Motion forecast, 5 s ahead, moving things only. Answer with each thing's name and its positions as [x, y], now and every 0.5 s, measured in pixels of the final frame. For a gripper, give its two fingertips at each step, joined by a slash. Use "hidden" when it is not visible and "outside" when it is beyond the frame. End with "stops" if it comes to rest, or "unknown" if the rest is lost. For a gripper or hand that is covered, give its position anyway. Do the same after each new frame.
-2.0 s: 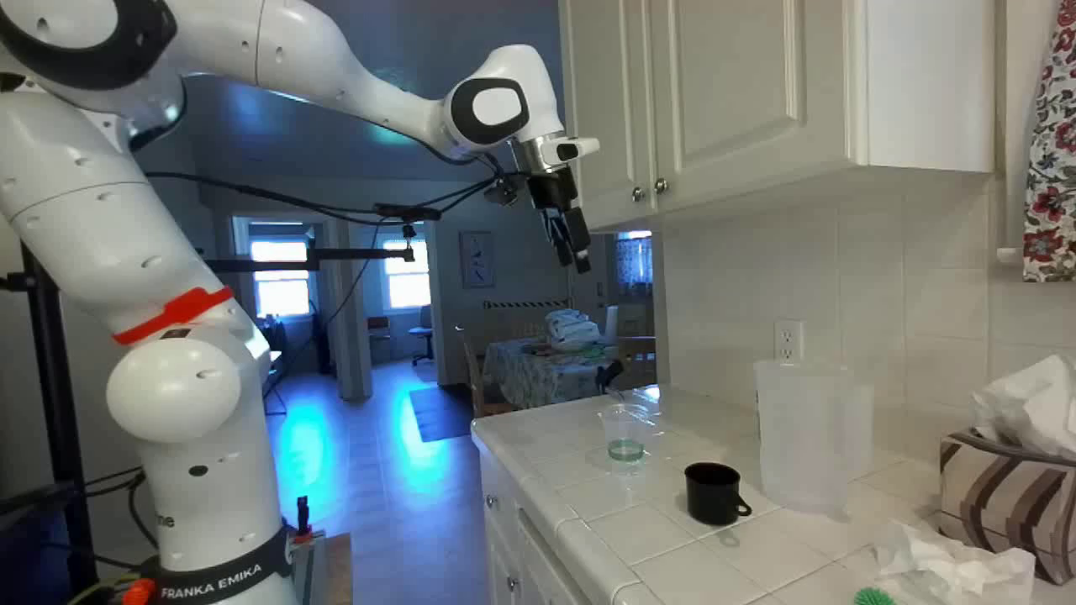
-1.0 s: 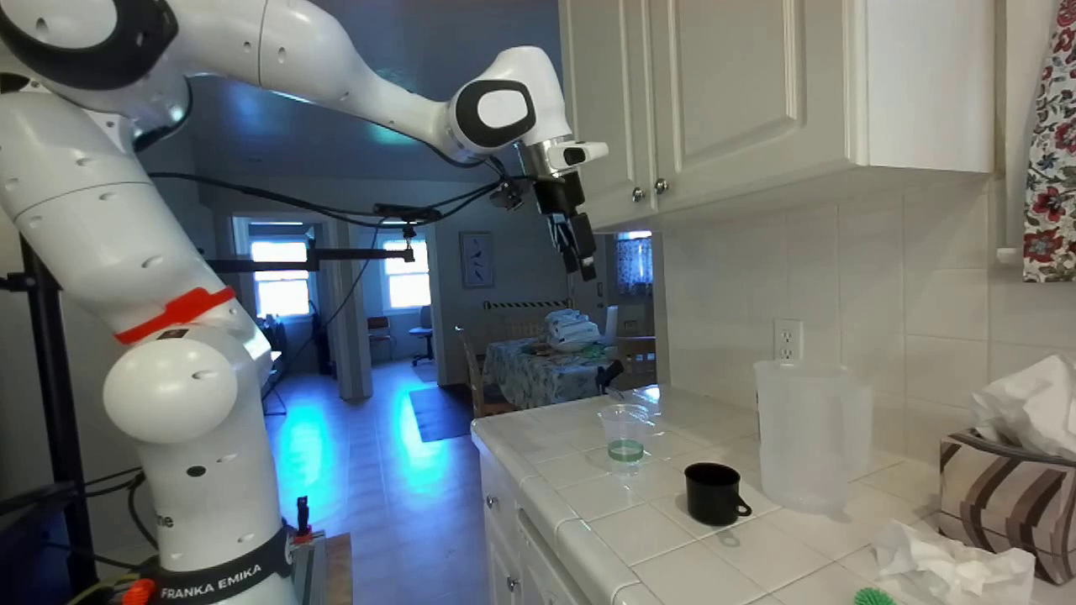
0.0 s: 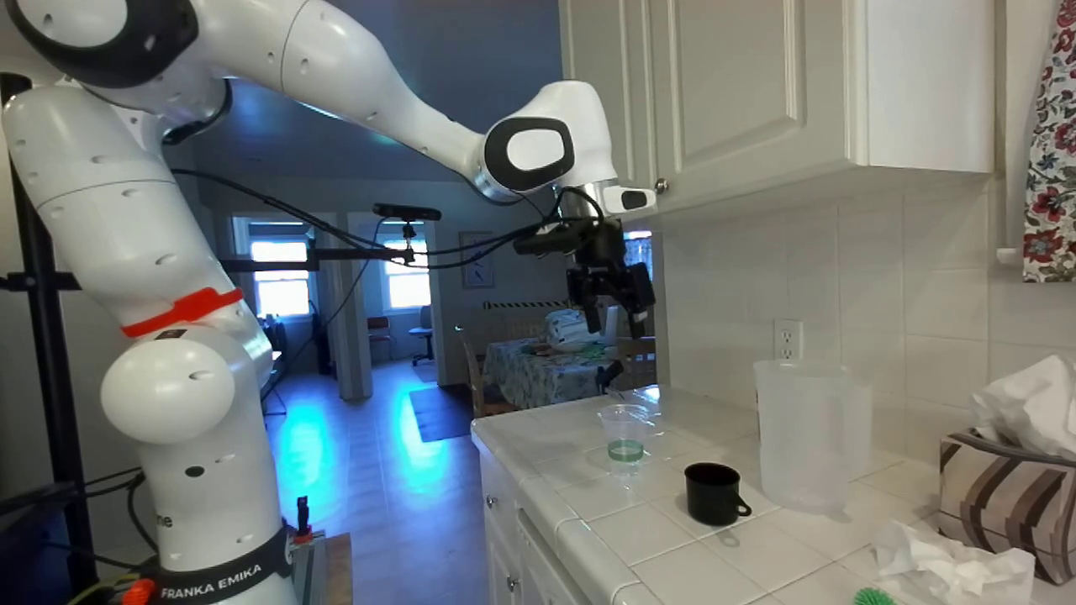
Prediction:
gripper: [640, 337]/[598, 332] [638, 342]/[598, 337] [648, 378]/[608, 367] [676, 394]/[630, 386] [707, 413]/[660, 401] [715, 423]/[671, 406] [727, 414]/[682, 398] [729, 416]/[687, 399] [723, 435]/[691, 412] [722, 450]/[695, 423] [731, 458]/[695, 432]

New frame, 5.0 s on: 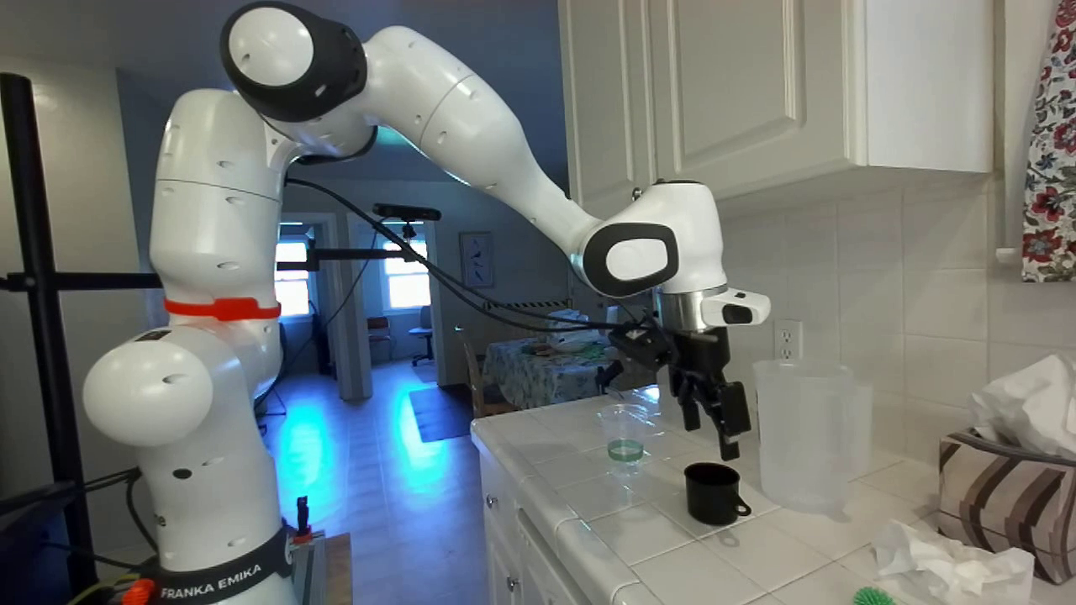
gripper: [731, 458]/[695, 432] [731, 464]/[683, 441] [737, 461]/[693, 438] [736, 472]/[711, 442] [728, 480]/[724, 446] [722, 482]/[726, 448] [721, 482]/[730, 448] [715, 488]/[735, 455] [715, 497]/[743, 465] [707, 503]/[742, 472] [703, 512]/[742, 482]

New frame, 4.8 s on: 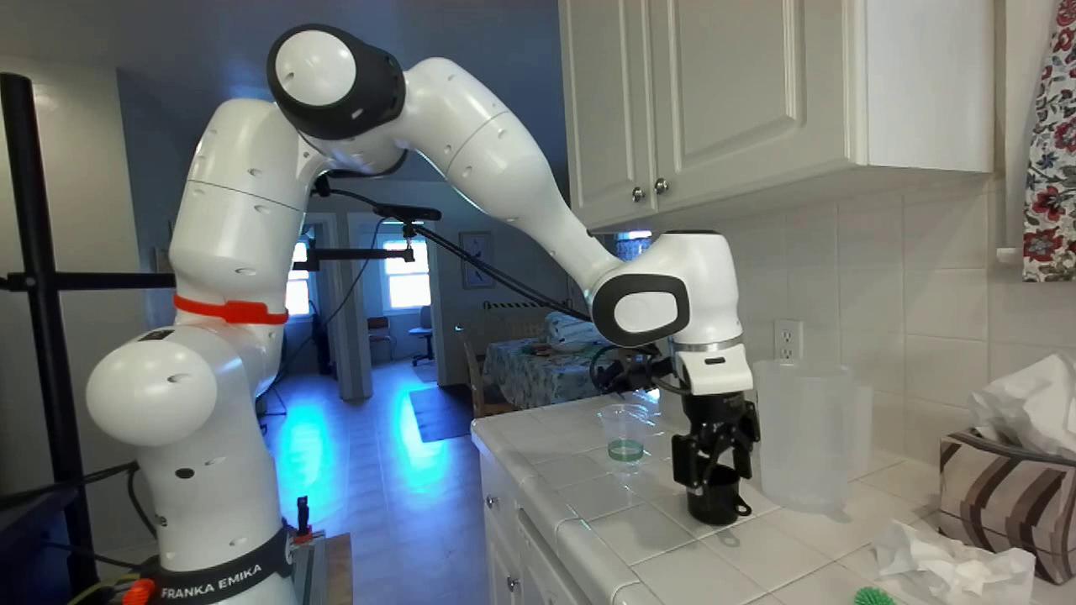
black measuring cup: [715, 494] [715, 494] [715, 494] [715, 494] [712, 496] [706, 498] [709, 489] [713, 466] [702, 443] [692, 421] [681, 412]
gripper: [705, 508]/[742, 478] [705, 514]/[746, 486] [714, 513]/[754, 485] [724, 515]/[752, 495] [731, 515]/[746, 504] [734, 512]/[744, 505] [740, 503]/[749, 496] [744, 475]/[753, 468] [733, 446]/[741, 440] [725, 424]/[731, 418] [717, 411]/[722, 405]

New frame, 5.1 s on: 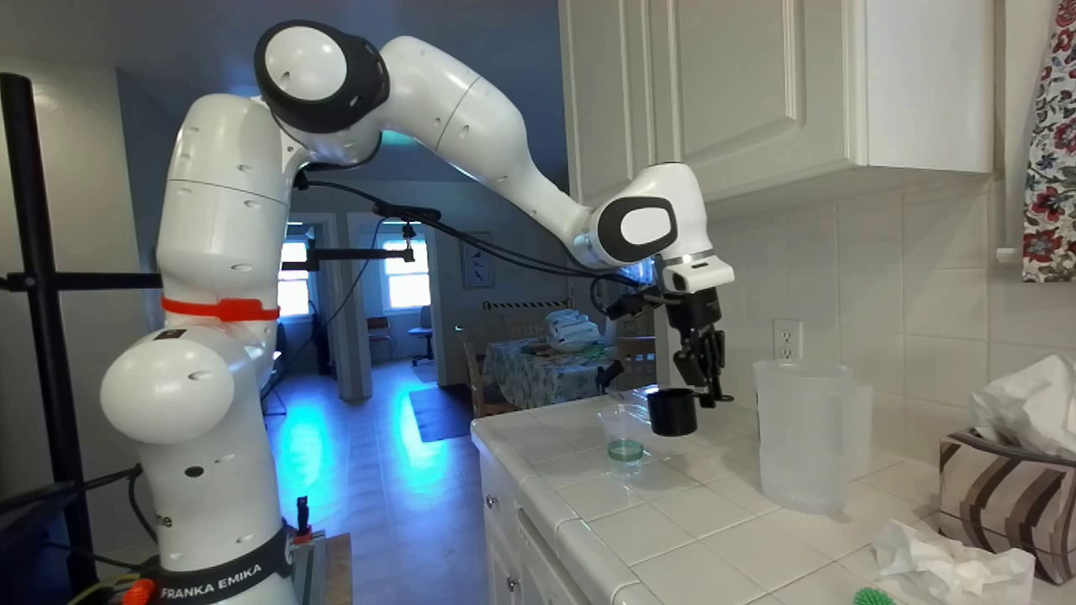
black measuring cup: [678, 410] [668, 403] [659, 397] [661, 397] [663, 398] [664, 398] [663, 395] [662, 392] stops
gripper: [711, 406]/[716, 401] [693, 392]/[698, 387] [689, 392]/[694, 387] [690, 393]/[694, 388] [697, 393]/[701, 388] [696, 385]/[699, 382] [694, 379]/[696, 376] [691, 374]/[693, 371] [690, 368]/[692, 366] stops

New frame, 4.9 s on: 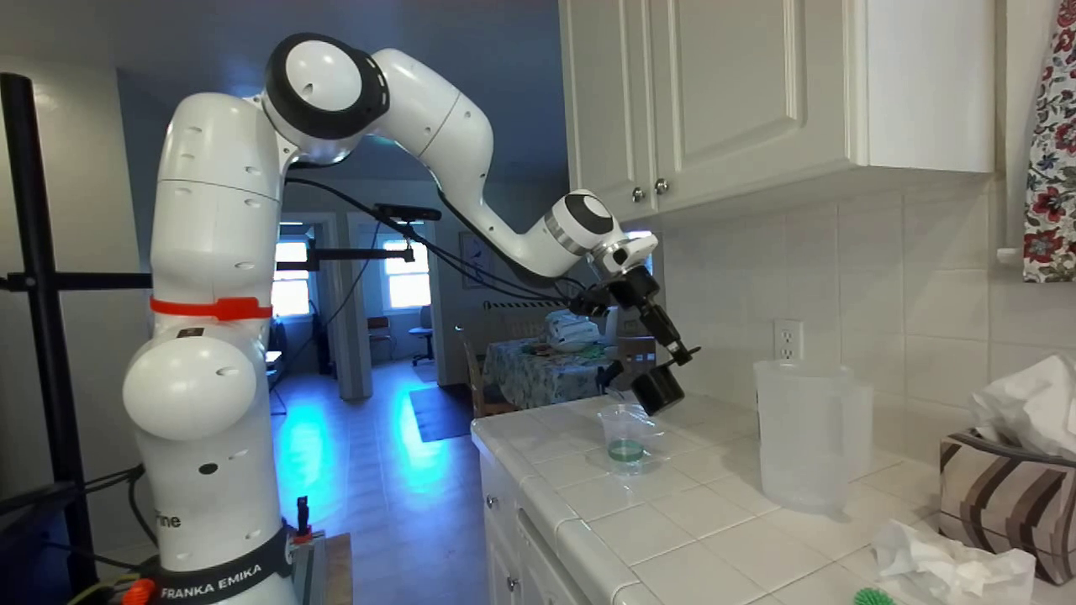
gripper: [687, 361]/[689, 360] [686, 356]/[687, 356] [685, 352]/[686, 352] [682, 349]/[683, 349] [677, 346]/[678, 346] [677, 338]/[678, 339] stops

